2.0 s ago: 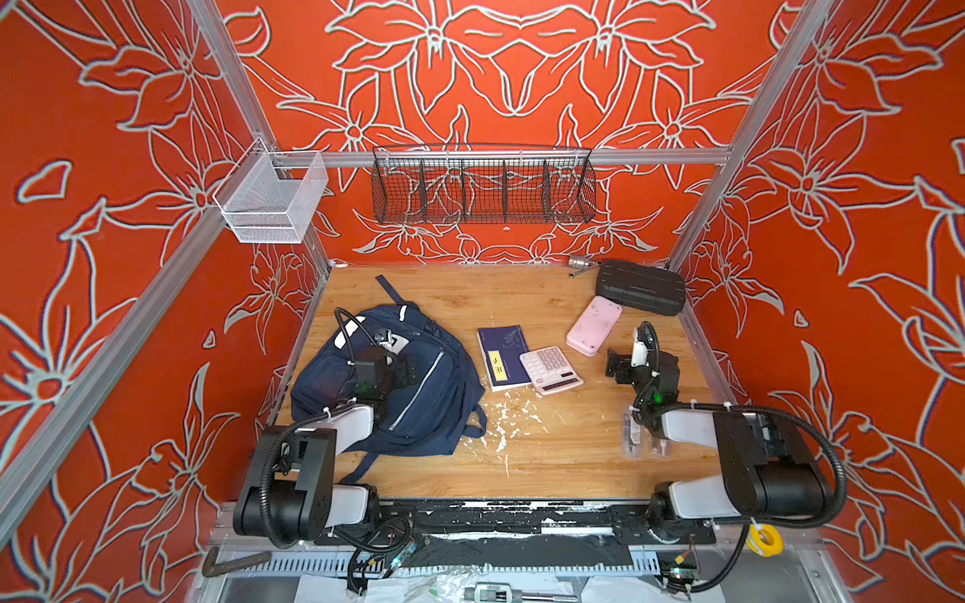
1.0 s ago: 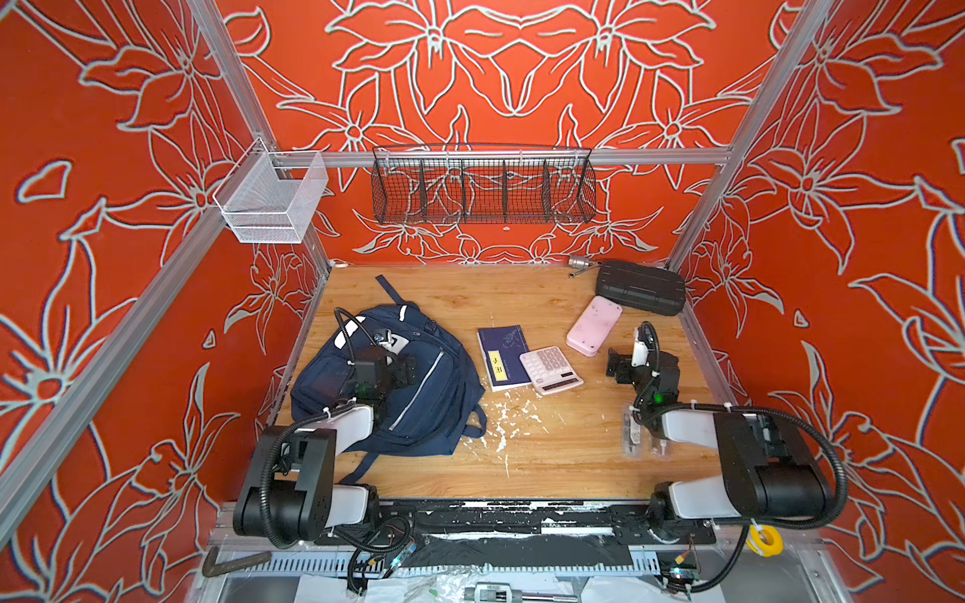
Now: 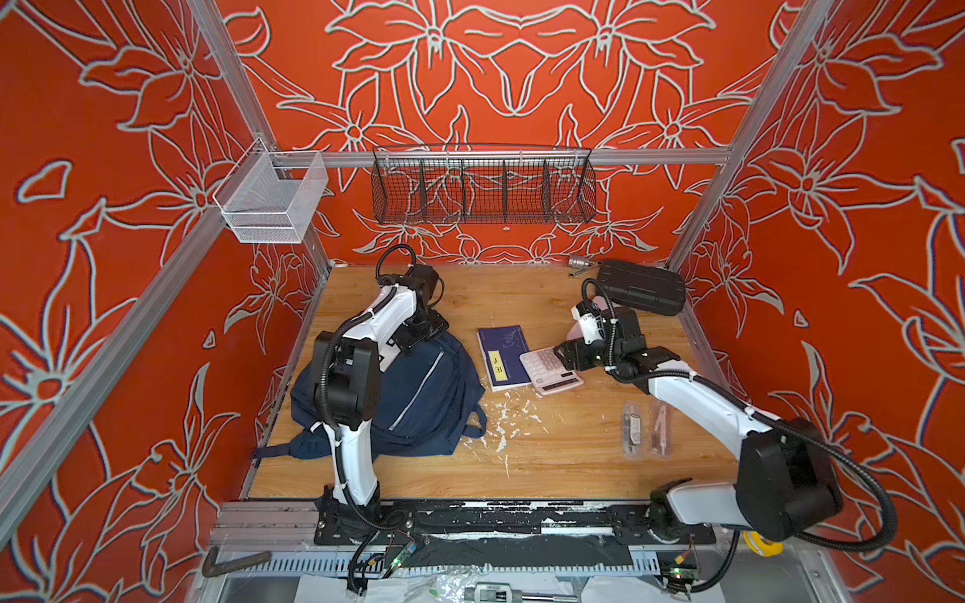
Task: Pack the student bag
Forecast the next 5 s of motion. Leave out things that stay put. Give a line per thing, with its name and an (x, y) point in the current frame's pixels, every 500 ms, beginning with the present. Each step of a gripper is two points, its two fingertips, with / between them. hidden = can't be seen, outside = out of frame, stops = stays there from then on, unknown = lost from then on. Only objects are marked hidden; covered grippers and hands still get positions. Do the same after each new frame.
navy blue backpack: (389, 381) (386, 379) (378, 372) (407, 352) (422, 354) (426, 356) (429, 356) stops
robot's left gripper: (411, 352)/(438, 336) (429, 351)/(430, 351) (419, 333)/(420, 333) (427, 318)/(428, 318) (432, 334)/(433, 334) (436, 332)/(437, 332) stops
robot's right gripper: (554, 350)/(577, 344) (542, 347)/(562, 340) (541, 347)/(559, 340) (520, 356)/(533, 343) (488, 354)/(494, 342) (490, 367)/(494, 353) (488, 364)/(490, 353) (486, 367)/(489, 356) (487, 371)/(494, 354) (488, 369)/(495, 352) (493, 375)/(501, 359)

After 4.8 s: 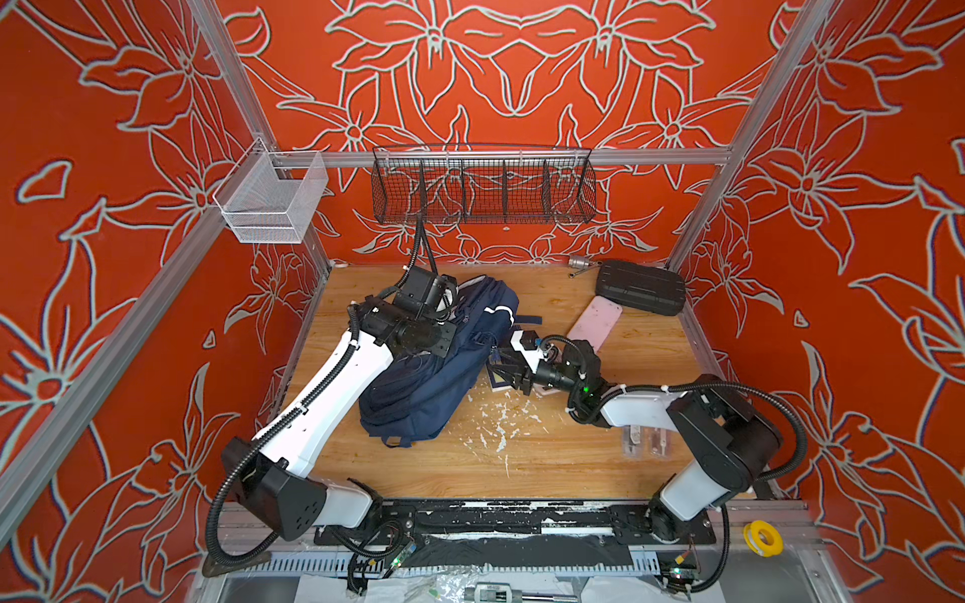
robot's right gripper: (488, 368)/(494, 354) (494, 381)/(500, 366) (490, 381)/(494, 368) (496, 393)/(500, 379) (491, 381)/(497, 367) (490, 375)/(496, 362) (493, 379)/(499, 367) (494, 375)/(502, 362) (493, 371)/(498, 361) (493, 367)/(494, 363) (486, 374)/(487, 370)

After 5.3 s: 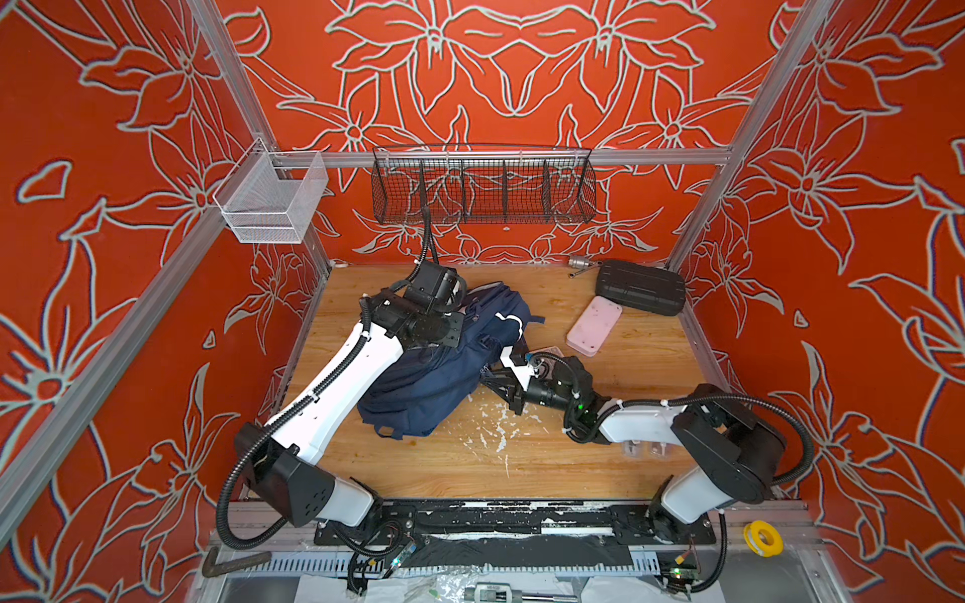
robot's left gripper: (450, 327)/(451, 327) (454, 323)/(455, 323) (460, 327)/(461, 327) (461, 328)/(462, 328) (461, 328)/(462, 329) (463, 328)/(464, 328) (455, 330)/(456, 330) (445, 327)/(446, 327) (441, 315)/(442, 314) (432, 302)/(462, 290) (426, 365)/(455, 380)
robot's right gripper: (480, 382)/(481, 379) (496, 384)/(505, 366) (498, 392)/(502, 378) (492, 385)/(495, 374) (488, 380)/(490, 374) (487, 378)/(487, 377) (490, 358)/(491, 356) (487, 353)/(487, 352) (475, 385)/(475, 383) (478, 377)/(479, 376) (487, 370)/(487, 369)

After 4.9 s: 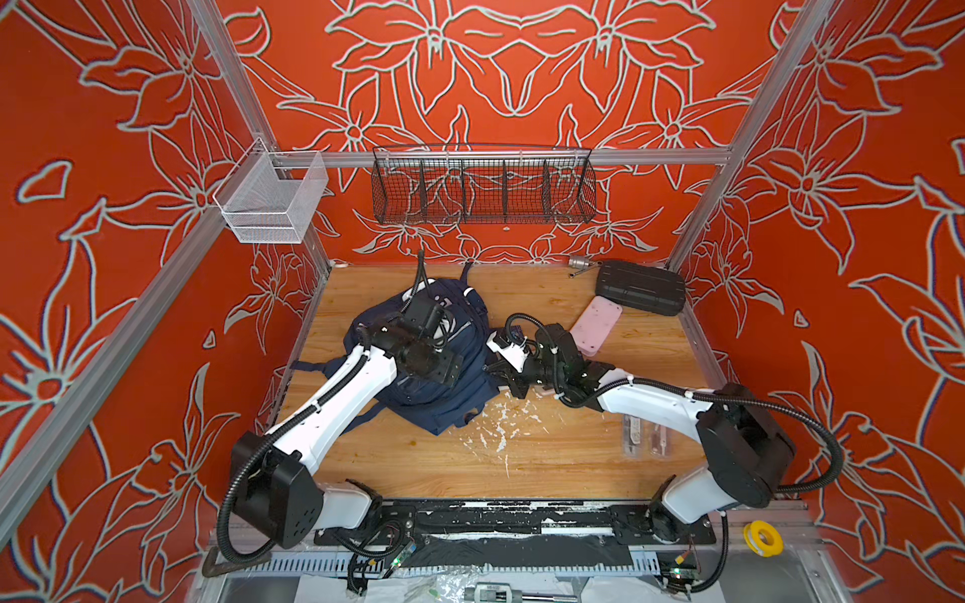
navy blue backpack: (422, 354) (422, 354) (422, 354) (421, 357) (417, 365) (414, 372) (409, 373) (412, 361) (419, 347) stops
robot's left gripper: (427, 361)/(457, 374) (423, 357)/(451, 372) (421, 347)/(453, 363) (420, 356)/(452, 373) (439, 359)/(440, 359) (434, 353)/(435, 353) (442, 331)/(442, 331) (440, 318)/(440, 318) (436, 292)/(436, 291) (437, 281)/(437, 280) (415, 295)/(416, 295)
robot's right gripper: (486, 372)/(487, 371) (489, 370)/(489, 369) (489, 372)/(490, 371) (489, 372)/(490, 371) (485, 369)/(486, 368) (479, 342)/(479, 340) (467, 357)/(467, 355) (466, 375)/(466, 373) (449, 389)/(449, 387) (423, 403)/(424, 401) (411, 419)/(416, 396)

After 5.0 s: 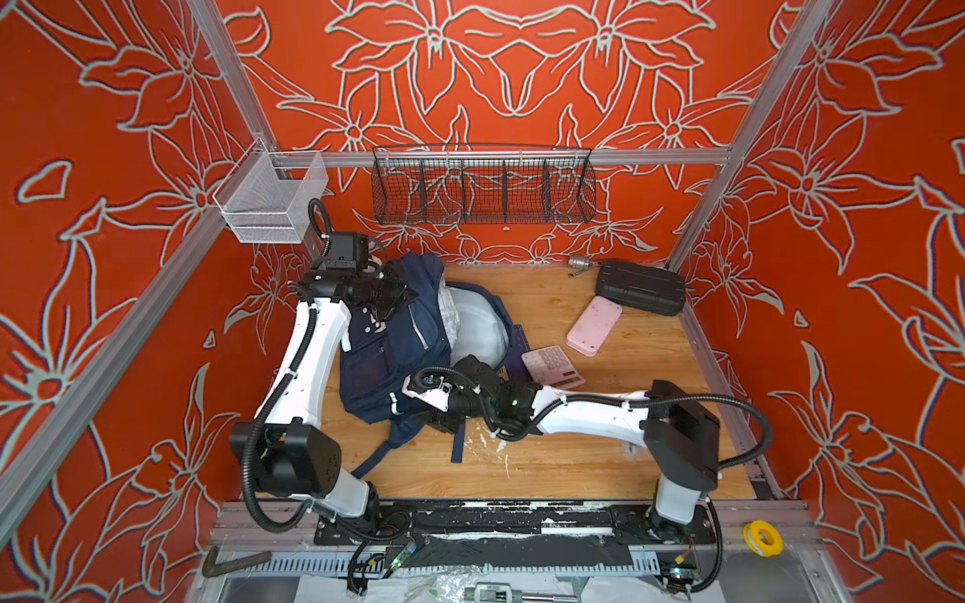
navy blue backpack: (421, 345) (395, 360) (389, 370) (383, 377) stops
blue notebook with yellow label: (505, 356) (505, 356) (505, 356) (505, 356) (505, 356) (507, 356) (507, 355) (504, 352) (501, 350) (504, 329) (507, 309)
robot's left gripper: (415, 295)/(416, 295) (396, 311)/(397, 311) (405, 333)/(405, 333) (427, 326)/(458, 318) (482, 346)/(504, 333) (482, 360)/(497, 351) (480, 364)/(487, 361) (485, 361)/(485, 361) (480, 360)/(480, 360) (479, 355)/(479, 355) (484, 314)/(486, 313)
robot's right gripper: (411, 419)/(416, 396) (453, 366)/(465, 341) (498, 338)/(516, 327) (516, 332)/(533, 326) (520, 341)/(535, 340) (517, 348)/(531, 349) (516, 350)/(530, 351) (515, 345)/(525, 347) (506, 335)/(513, 338) (502, 330)/(504, 330) (507, 300)/(508, 300)

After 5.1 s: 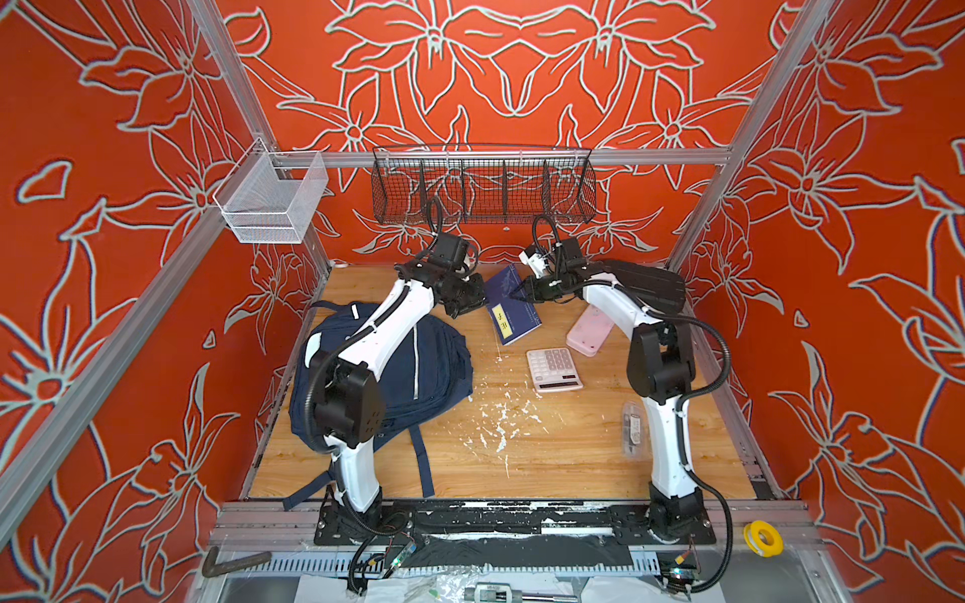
navy blue backpack: (380, 375) (380, 375) (380, 375) (380, 375) (380, 375) (380, 375) (380, 375) (380, 375) (380, 375) (383, 375) (404, 372)
blue notebook with yellow label: (508, 305) (520, 303) (523, 322) (518, 327) (518, 320) (520, 298) (525, 286) (531, 300) (542, 324) (534, 336) (528, 345)
robot's left gripper: (480, 303)/(488, 300) (460, 273)/(485, 287) (486, 286)/(499, 314) (496, 299)/(503, 317) (498, 302)/(499, 304) (497, 286)/(498, 287) (498, 275)/(499, 276) (427, 288)/(454, 284) (424, 356)/(449, 356) (424, 371)/(429, 371) (441, 334)/(442, 334)
robot's right gripper: (509, 295)/(511, 295) (524, 294)/(525, 293) (521, 320)/(521, 318) (519, 327)/(519, 325) (525, 323)/(528, 310) (547, 304)/(552, 292) (547, 290)/(546, 289) (557, 298)/(557, 298) (559, 323)/(560, 323) (552, 334)/(553, 334) (538, 341)/(539, 342)

